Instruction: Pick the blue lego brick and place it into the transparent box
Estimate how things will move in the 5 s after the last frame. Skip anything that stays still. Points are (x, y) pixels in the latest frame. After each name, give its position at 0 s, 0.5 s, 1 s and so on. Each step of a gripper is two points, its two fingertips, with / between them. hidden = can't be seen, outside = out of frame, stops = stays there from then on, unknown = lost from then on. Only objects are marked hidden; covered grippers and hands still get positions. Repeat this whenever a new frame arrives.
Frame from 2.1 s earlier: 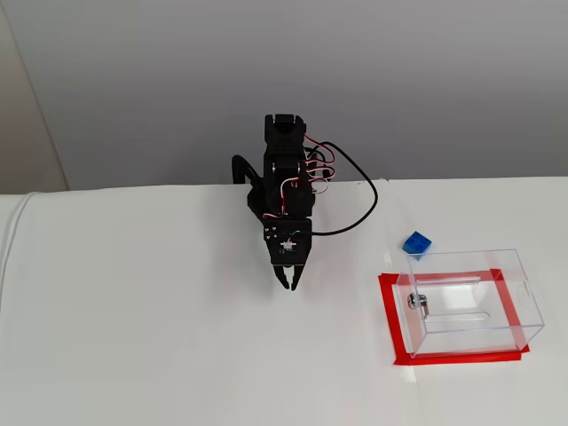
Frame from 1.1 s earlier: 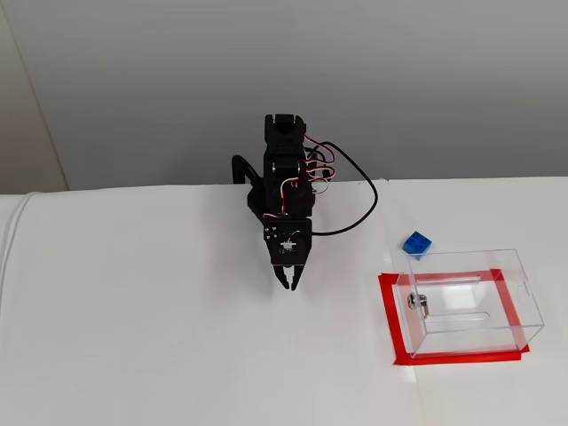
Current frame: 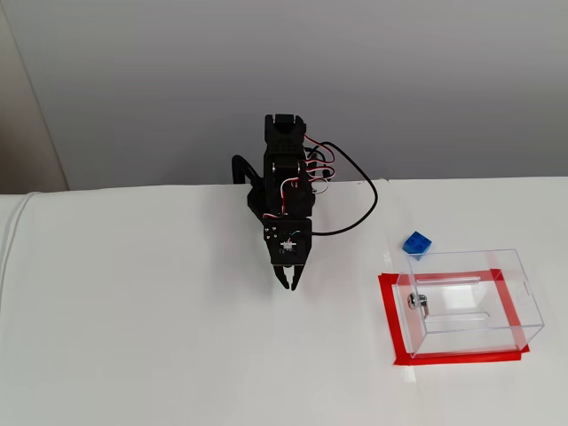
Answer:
black gripper: (288, 288)/(293, 289) (288, 288)/(293, 289) (288, 288)/(293, 289) (288, 288)/(293, 289) (288, 288)/(293, 289) (288, 288)/(293, 289) (288, 288)/(293, 289) (299, 287)/(305, 287) (329, 279)/(335, 279) (325, 271)/(330, 271) (358, 252)/(363, 251)

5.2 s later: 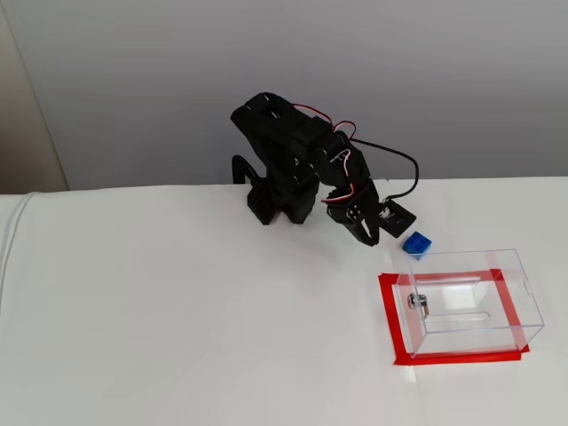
black gripper: (371, 245)/(376, 243) (377, 247)/(390, 236) (383, 248)/(405, 229) (394, 246)/(418, 224) (407, 246)/(433, 223) (406, 248)/(431, 227) (401, 251)/(426, 230) (397, 254)/(421, 234) (401, 253)/(422, 236) (406, 252)/(422, 237) (411, 251)/(423, 239)

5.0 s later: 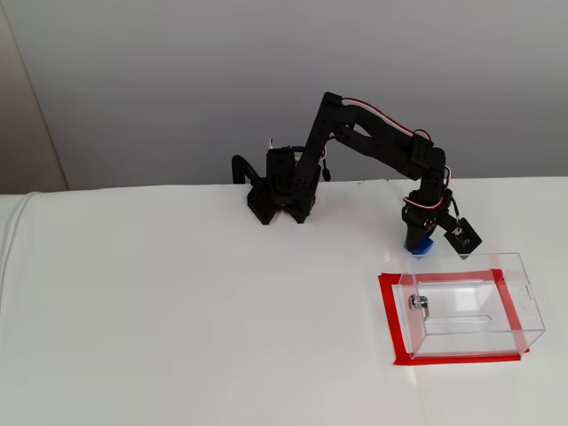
blue lego brick: (419, 245) (419, 244) (423, 242) (436, 235) (469, 221) (487, 225) (476, 246) (469, 282) (475, 326) (477, 335) (477, 335)
black gripper: (411, 251)/(423, 239) (412, 251)/(423, 239) (417, 248)/(427, 237) (431, 242)/(441, 229) (462, 229)/(473, 215) (479, 234)/(491, 217) (464, 254)/(480, 236) (452, 266)/(472, 246) (451, 270)/(472, 249) (461, 260)/(472, 249) (457, 245)/(464, 240)

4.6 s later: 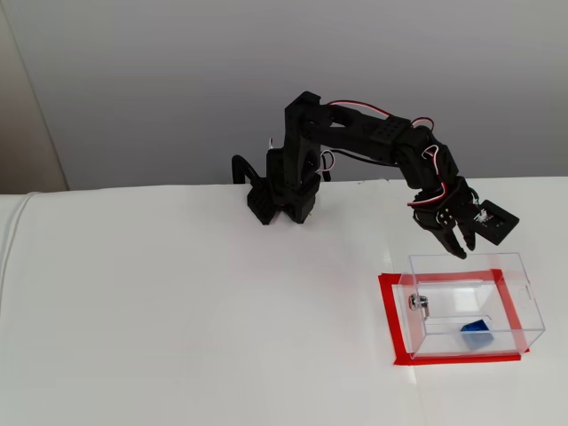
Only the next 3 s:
black gripper: (464, 257)/(472, 249) (455, 241)/(461, 238) (368, 240)/(375, 238) (320, 250)/(328, 250) (304, 272)/(310, 273) (297, 279)/(303, 280) (290, 286)/(296, 287)

